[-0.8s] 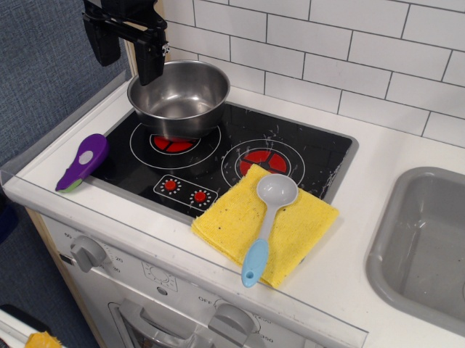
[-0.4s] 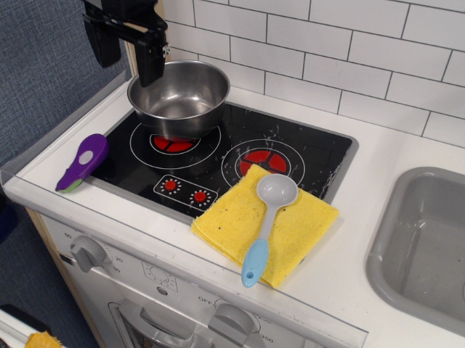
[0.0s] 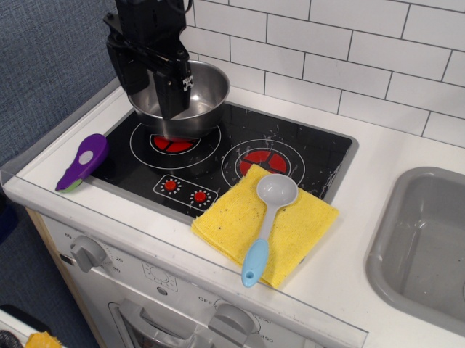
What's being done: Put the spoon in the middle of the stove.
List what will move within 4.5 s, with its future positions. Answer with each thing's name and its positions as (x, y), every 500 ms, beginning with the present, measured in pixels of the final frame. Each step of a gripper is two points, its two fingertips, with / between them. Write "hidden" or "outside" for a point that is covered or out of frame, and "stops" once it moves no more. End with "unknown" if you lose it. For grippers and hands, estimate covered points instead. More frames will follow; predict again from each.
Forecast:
grey spoon with blue handle: (268, 225) (268, 225) (268, 225) (268, 225) (280, 229) (279, 157) (271, 113) (253, 112) (235, 111) (228, 114)
steel pot: (179, 99) (179, 99) (179, 99) (179, 99) (179, 99) (179, 99) (177, 98) (174, 95) (171, 92) (169, 91)
black robot gripper: (135, 91)/(174, 117) (171, 155)/(211, 183) (214, 224)/(256, 263) (234, 253)/(277, 296) (244, 262)/(268, 283) (241, 186)/(264, 204) (233, 141)/(255, 155) (217, 140)/(238, 154) (201, 140)/(220, 153) (195, 142)/(214, 154)

